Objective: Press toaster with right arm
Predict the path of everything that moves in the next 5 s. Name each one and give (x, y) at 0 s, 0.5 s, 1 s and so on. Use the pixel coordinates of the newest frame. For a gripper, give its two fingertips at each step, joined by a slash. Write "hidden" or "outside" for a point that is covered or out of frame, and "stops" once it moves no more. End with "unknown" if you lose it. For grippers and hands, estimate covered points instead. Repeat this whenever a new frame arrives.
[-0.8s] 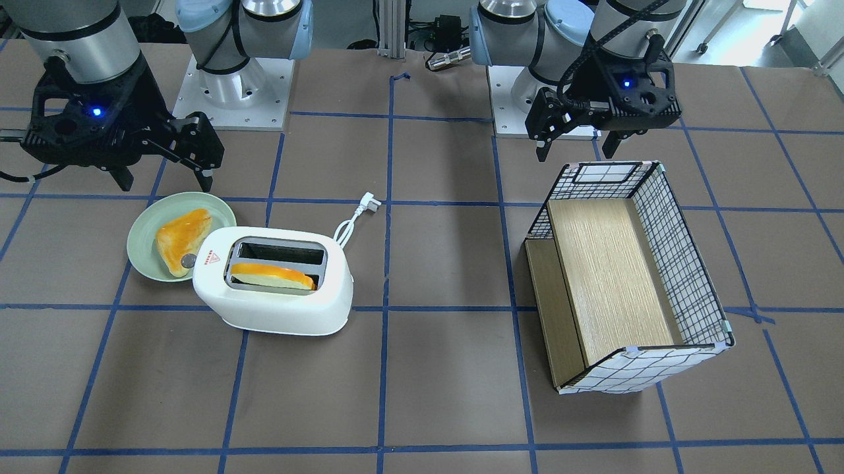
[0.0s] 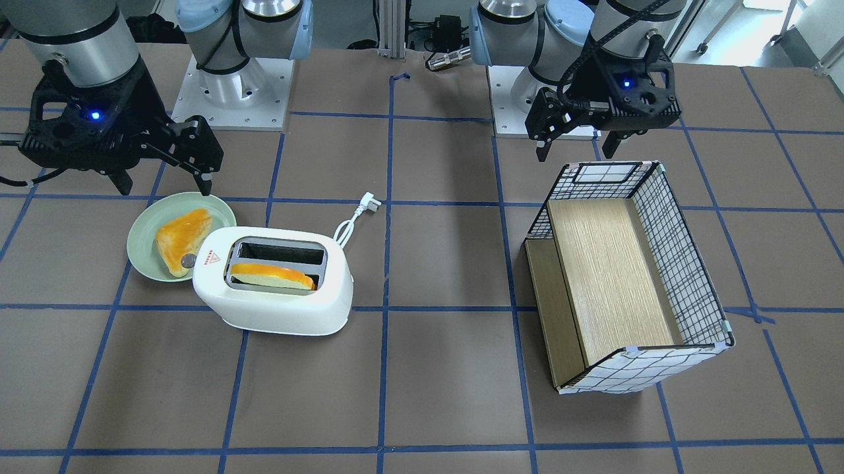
robot's right gripper: (205, 190)/(130, 189) (207, 191)/(133, 190) (195, 194)/(121, 195) (141, 216)/(73, 224) (142, 247)/(118, 252) (159, 258)/(156, 259) (179, 252)/(179, 252) (185, 257)/(185, 257) stops

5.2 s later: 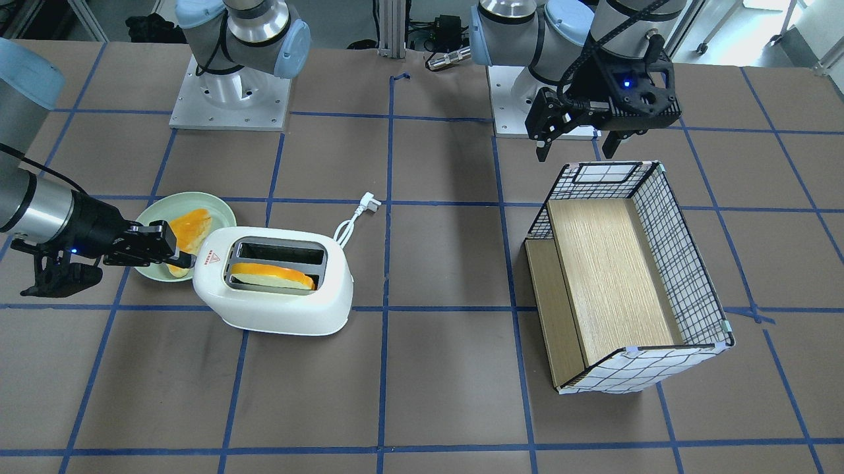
robot's right gripper: (188, 262)/(188, 262) (190, 261)/(190, 261) (201, 259)/(200, 259) (201, 260)/(201, 260) (201, 261)/(201, 261) (202, 263)/(202, 263) (193, 261)/(193, 261) (144, 252)/(143, 253) (91, 236)/(63, 238) (67, 211)/outside (138, 203)/(60, 198)

